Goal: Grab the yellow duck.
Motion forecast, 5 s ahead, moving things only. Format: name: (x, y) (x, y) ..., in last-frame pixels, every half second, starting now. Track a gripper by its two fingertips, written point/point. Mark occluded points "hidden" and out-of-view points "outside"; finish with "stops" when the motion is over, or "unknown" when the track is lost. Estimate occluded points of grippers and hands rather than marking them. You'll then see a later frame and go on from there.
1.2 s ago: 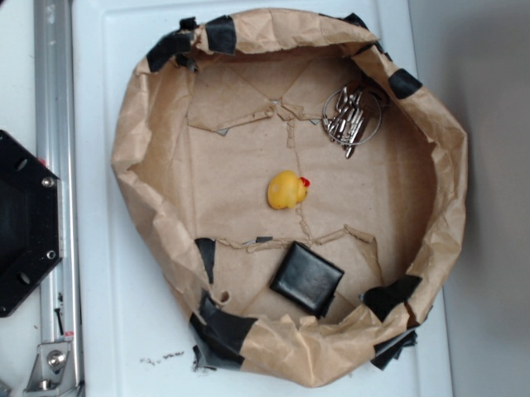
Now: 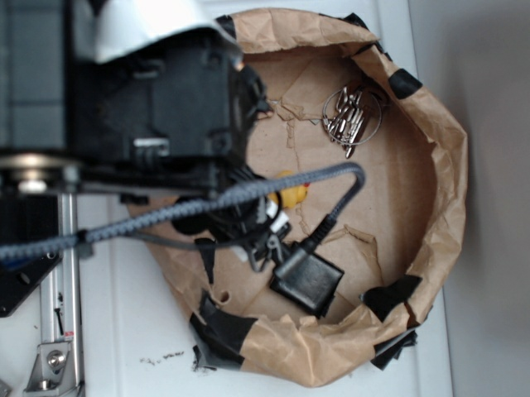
robot's right gripper: (178, 119)/(252, 192) (180, 116)/(255, 188) (217, 97)/(285, 148) (242, 133)/(312, 176) (241, 149)/(302, 193) (234, 126)/(293, 169) (253, 133)/(309, 177) (263, 166)/(317, 210) (272, 179)/(306, 209) (282, 166)/(304, 188) (294, 147)/(318, 170)

